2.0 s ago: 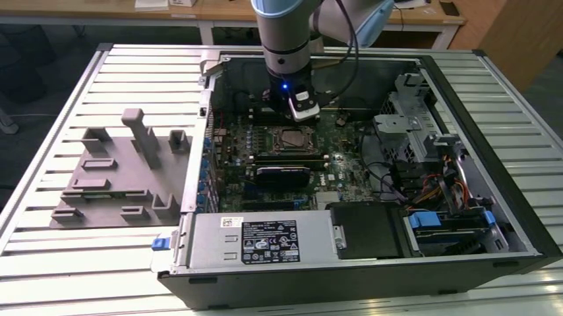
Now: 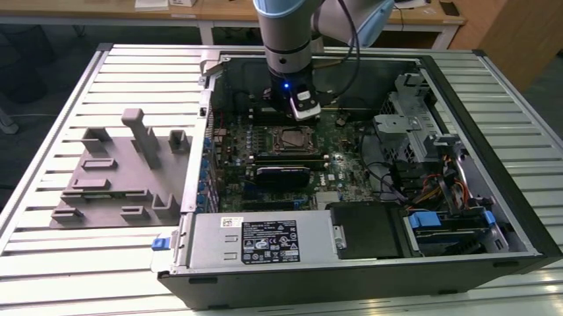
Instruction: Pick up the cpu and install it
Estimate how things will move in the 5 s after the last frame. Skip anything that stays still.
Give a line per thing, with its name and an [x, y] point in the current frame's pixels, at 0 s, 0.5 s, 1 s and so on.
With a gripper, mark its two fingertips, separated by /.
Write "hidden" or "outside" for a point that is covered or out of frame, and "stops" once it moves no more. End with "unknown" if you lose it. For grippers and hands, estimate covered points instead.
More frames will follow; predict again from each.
gripper: [297, 123]/[297, 123] [298, 121]/[297, 121] [298, 119]/[298, 119] [298, 118]/[298, 118] [299, 121]/[299, 121] [300, 127]/[299, 127] [300, 130]/[300, 130] [300, 130]/[300, 130] [298, 133]/[298, 133] [294, 136]/[294, 136] [293, 137]/[293, 137]

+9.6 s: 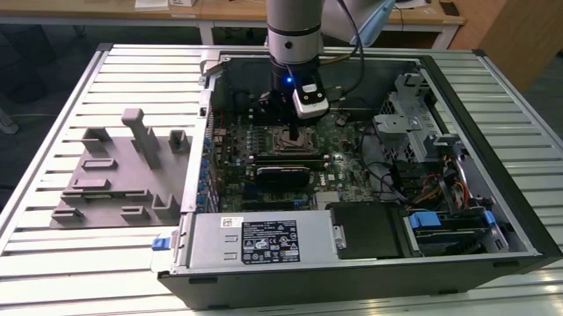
gripper: [295, 138]/[294, 138] [295, 138]/[295, 138] [295, 141]/[295, 140] [296, 142]/[295, 142] [296, 143]/[296, 143] [296, 143]/[295, 143] [293, 144]/[293, 144] [288, 145]/[288, 145] [287, 146]/[287, 145] stops

